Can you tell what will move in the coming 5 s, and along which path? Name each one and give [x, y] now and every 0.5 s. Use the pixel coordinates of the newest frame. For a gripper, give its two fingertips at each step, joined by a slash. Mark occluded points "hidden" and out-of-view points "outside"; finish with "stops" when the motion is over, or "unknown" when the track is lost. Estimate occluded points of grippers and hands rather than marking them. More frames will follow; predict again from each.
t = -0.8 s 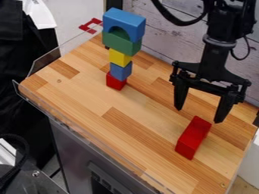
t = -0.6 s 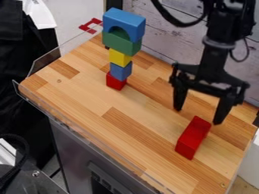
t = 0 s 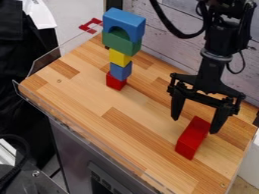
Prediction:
red arch block: [193, 137] [193, 137] [195, 138] [205, 113] [207, 60] [190, 14] hidden [142, 0] [139, 1] [132, 3] [126, 5]
black robot gripper: [175, 119]/[212, 133] [174, 130]/[212, 144] [178, 138]/[208, 150] [189, 116]/[217, 125] [191, 66]/[222, 69] [174, 21]/[205, 14] outside outside [131, 5]/[140, 0] [127, 10]/[136, 3] [122, 14]/[131, 5]

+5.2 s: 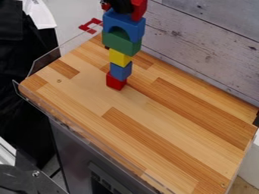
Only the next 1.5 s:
black robot gripper: [121, 13]/[130, 4] [121, 17]/[130, 8] [121, 18]/[130, 9] [115, 14]/[136, 0]

